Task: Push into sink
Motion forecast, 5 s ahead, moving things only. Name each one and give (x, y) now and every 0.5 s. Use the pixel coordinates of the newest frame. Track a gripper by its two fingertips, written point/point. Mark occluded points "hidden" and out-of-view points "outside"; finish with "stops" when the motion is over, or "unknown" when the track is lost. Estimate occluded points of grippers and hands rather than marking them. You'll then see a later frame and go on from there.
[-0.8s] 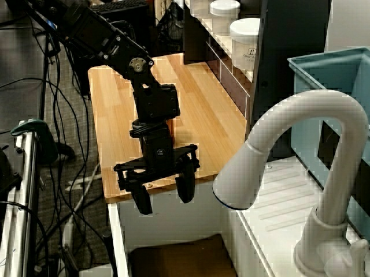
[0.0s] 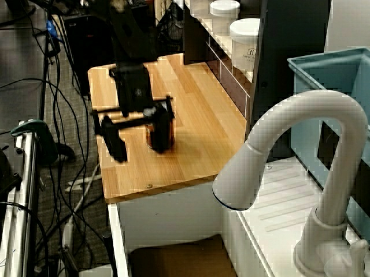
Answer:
orange can of beans: (158, 125) (158, 125) (158, 125) (158, 125) (165, 122) (172, 119) (172, 119) (172, 119) (172, 119) (177, 125) (193, 141)
black robot gripper: (120, 161)/(161, 151) (104, 105)/(133, 90) (104, 81)/(123, 64) (117, 81)/(128, 61) (132, 108)/(143, 87) (143, 129)/(154, 108) (141, 114)/(153, 94) (152, 104)/(162, 84) (163, 106)/(173, 85) (173, 123)/(183, 102) (183, 136)/(196, 116)

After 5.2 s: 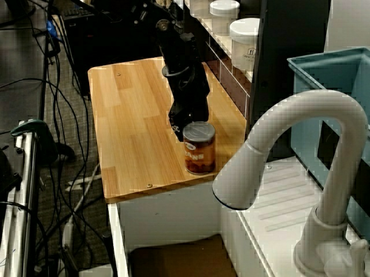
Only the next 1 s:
orange can of beans: (199, 148) (207, 174) (219, 274)
black robot gripper: (187, 142)/(201, 121) (188, 149)/(205, 128) (187, 151)/(206, 130)

